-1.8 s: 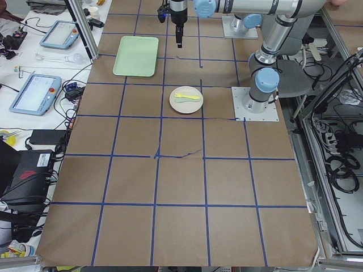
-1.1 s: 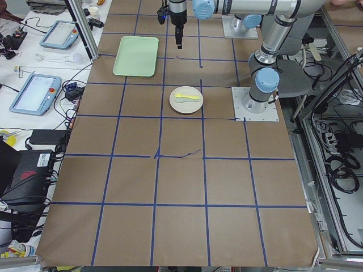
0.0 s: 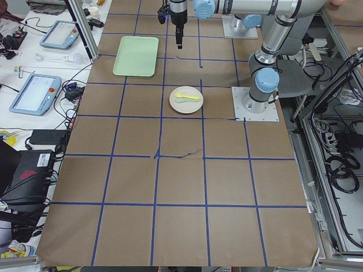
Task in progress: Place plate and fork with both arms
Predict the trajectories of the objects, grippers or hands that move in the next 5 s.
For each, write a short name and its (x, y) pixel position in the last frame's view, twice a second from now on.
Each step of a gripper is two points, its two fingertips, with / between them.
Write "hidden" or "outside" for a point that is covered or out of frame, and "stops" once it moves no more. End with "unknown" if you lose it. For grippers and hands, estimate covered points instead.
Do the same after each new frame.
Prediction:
white round plate: (186, 100) (186, 100) (186, 100) (186, 100) (186, 100) (186, 100) (186, 100) (186, 100) (184, 98) (180, 95) (169, 85)
right gripper: (180, 49)/(180, 45) (179, 54)/(178, 51) (178, 60)/(177, 57) (177, 75)/(176, 71) (176, 98)/(176, 94) (179, 110)/(179, 105) (182, 119)/(182, 114) (182, 118)/(182, 114) (181, 116)/(181, 114) (176, 114)/(176, 112) (165, 103)/(165, 101)

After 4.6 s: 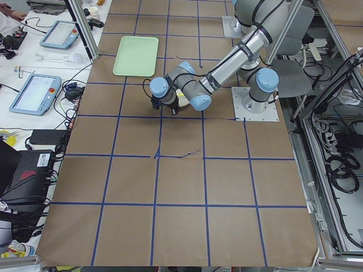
white round plate: (179, 95) (166, 82) (154, 69) (142, 57) (139, 53) stops
yellow plastic fork: (179, 92) hidden hidden hidden hidden hidden hidden hidden (140, 51) stops
pale green spoon: (179, 96) hidden hidden hidden hidden hidden hidden hidden (140, 54) stops
right gripper: (175, 113)/(175, 111) (162, 99)/(162, 97) (149, 85)/(149, 83) (135, 71)/(135, 70) (132, 67)/(132, 65) (131, 65)/(131, 63) (132, 66)/(132, 63) (136, 65)/(135, 62) (140, 63)/(140, 60) (150, 60)/(149, 56) (162, 55)/(161, 52)

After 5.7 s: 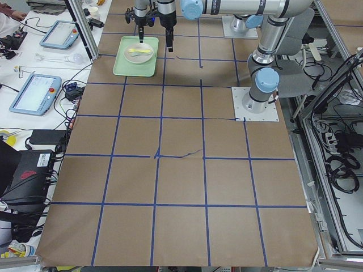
yellow plastic fork: (140, 51) (140, 51) (140, 51) (140, 51) (140, 51) (140, 51) (140, 51) (140, 51) (140, 51) (138, 46) (137, 40)
left gripper: (141, 43)/(141, 40) (141, 46)/(142, 43) (142, 49)/(142, 46) (142, 52)/(142, 49) (142, 52)/(142, 49) (142, 52)/(142, 49) (142, 52)/(142, 50) (143, 52)/(143, 50) (143, 53)/(143, 50) (141, 48)/(141, 47) (141, 43)/(141, 41)

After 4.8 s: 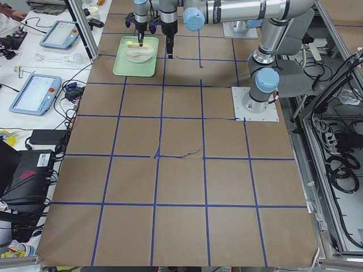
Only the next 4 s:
left gripper: (141, 46)/(141, 44) (141, 39)/(141, 37) (142, 39)/(142, 37) (143, 39)/(143, 37) (144, 40)/(144, 37) (147, 25)/(147, 22) outside outside outside

